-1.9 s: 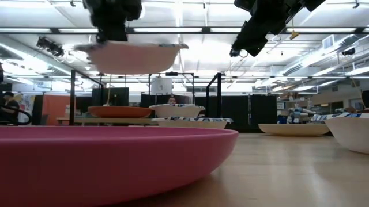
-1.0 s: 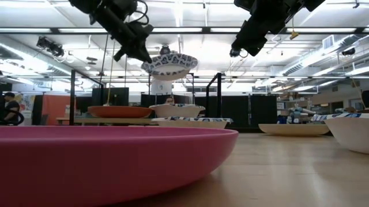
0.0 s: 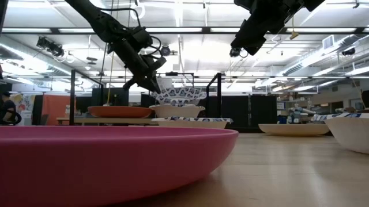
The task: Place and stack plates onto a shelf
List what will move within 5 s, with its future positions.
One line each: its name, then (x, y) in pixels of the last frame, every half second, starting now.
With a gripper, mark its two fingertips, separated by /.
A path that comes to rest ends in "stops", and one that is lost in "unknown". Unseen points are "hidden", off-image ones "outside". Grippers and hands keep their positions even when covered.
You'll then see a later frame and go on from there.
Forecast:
blue-patterned paper bowl: (179, 97) (178, 102) (178, 108) stops
robot's left gripper: (159, 92)/(160, 92) (160, 92)/(160, 91) (158, 94)/(162, 91) (161, 91)/(166, 88) (175, 85)/(179, 81) (188, 69)/(191, 64) (186, 59)/(187, 49) (140, 71)/(140, 61) (113, 88)/(112, 81) (100, 130)/(98, 128) (98, 146)/(96, 145)

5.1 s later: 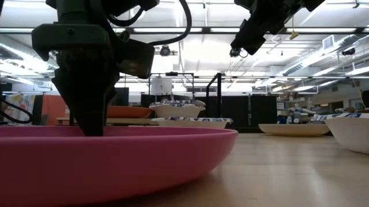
pink plate: (107, 163) (111, 161) (113, 140) (114, 66) (121, 35) (121, 60) (122, 85) (125, 94) (127, 89) (123, 89) (118, 94)
robot's left gripper: (99, 146)/(97, 145) (99, 143)/(99, 143) (115, 123)/(115, 123) (123, 79)/(123, 79) (126, 65)/(126, 65) (123, 80)/(123, 80) (107, 86)/(107, 86) (107, 86)/(107, 86) (112, 76)/(112, 76) (101, 78)/(101, 78) (104, 83)/(104, 83)

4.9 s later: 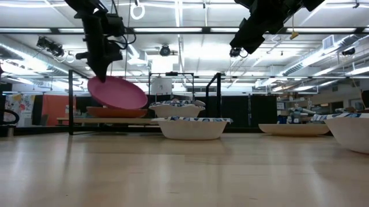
pink plate: (118, 93) (119, 97) (119, 102) (118, 110) stops
robot's left gripper: (103, 81)/(103, 81) (105, 85)/(106, 85) (105, 84)/(107, 85) (108, 83)/(113, 84) (121, 71)/(125, 70) (136, 48)/(137, 44) (146, 10)/outside stops
robot's right gripper: (237, 38)/(233, 46) (237, 38)/(233, 46) (237, 38)/(233, 46) (237, 38)/(233, 46) (238, 38)/(233, 45) (233, 29)/(228, 37) (229, 20)/(223, 27) (208, 50)/(203, 53) (224, 108)/(219, 107) (224, 112)/(219, 111) (222, 122)/(217, 121)

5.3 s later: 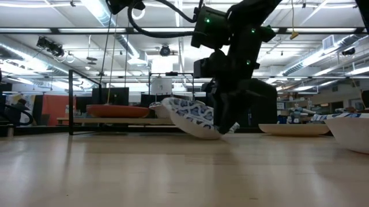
blue-patterned paper bowl: (199, 118) (193, 124) (192, 124) (188, 85) (185, 52) (181, 21) (183, 34) (183, 35) (175, 61) (175, 75) (176, 81)
robot's left gripper: (144, 8)/outside (140, 11)/(138, 1) (120, 24)/(118, 15) (111, 20)/(107, 12) (109, 16)/(105, 7) (109, 15)/(106, 6) (111, 14)/(107, 4) (111, 14)/(107, 4) (112, 13)/(109, 4) stops
robot's right gripper: (223, 133)/(218, 130) (218, 129)/(218, 129) (220, 121)/(220, 120) (217, 88)/(216, 88) (208, 41)/(208, 41) (199, 28)/(199, 28) (197, 43)/(197, 43) (196, 43)/(196, 43) (187, 67)/(187, 67) (192, 86)/(192, 86) (192, 86)/(192, 86)

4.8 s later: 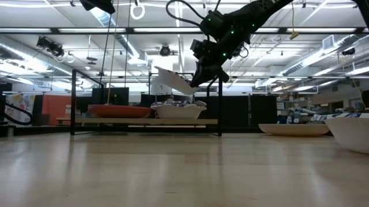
blue-patterned paper bowl: (176, 81) (177, 82) (178, 89) (179, 94) (181, 94) (182, 100) (182, 105) stops
robot's left gripper: (113, 12)/(110, 2) (113, 12)/(110, 2) (113, 12)/(110, 2) (113, 12)/(110, 2) (113, 12)/(110, 2) (113, 12)/(110, 2) (113, 12)/(110, 2) (113, 12)/(110, 2) (108, 10)/outside (101, 17)/(98, 6) (93, 23)/(90, 14)
robot's right gripper: (192, 86)/(192, 86) (192, 87)/(192, 86) (193, 87)/(192, 86) (191, 87)/(190, 85) (193, 87)/(192, 85) (192, 86)/(192, 84) (190, 86)/(189, 82) (189, 83)/(187, 76) (180, 75)/(178, 68) (180, 70)/(178, 66) (221, 61)/(215, 60)

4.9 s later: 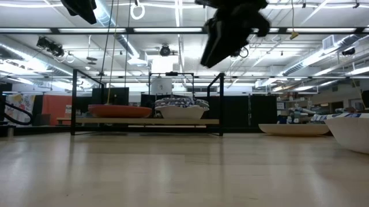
pink plate: hidden hidden hidden hidden hidden hidden hidden hidden hidden (39, 36) (77, 25)
robot's left gripper: (94, 23)/(90, 13) (92, 25)/(87, 16) (92, 25)/(86, 16) (63, 59)/(47, 50) (28, 99)/(1, 90) (0, 133)/outside outside outside outside (46, 77)/(46, 77) (106, 64)/(106, 64)
robot's right gripper: (210, 67)/(205, 65) (266, 50)/(261, 53) (284, 60)/(282, 66) (283, 60)/(280, 66) (281, 58)/(278, 65) (282, 57)/(279, 64) (282, 56)/(278, 63) (282, 56)/(278, 63) (282, 56)/(278, 63) (276, 48)/(272, 56) (272, 41)/(267, 50)

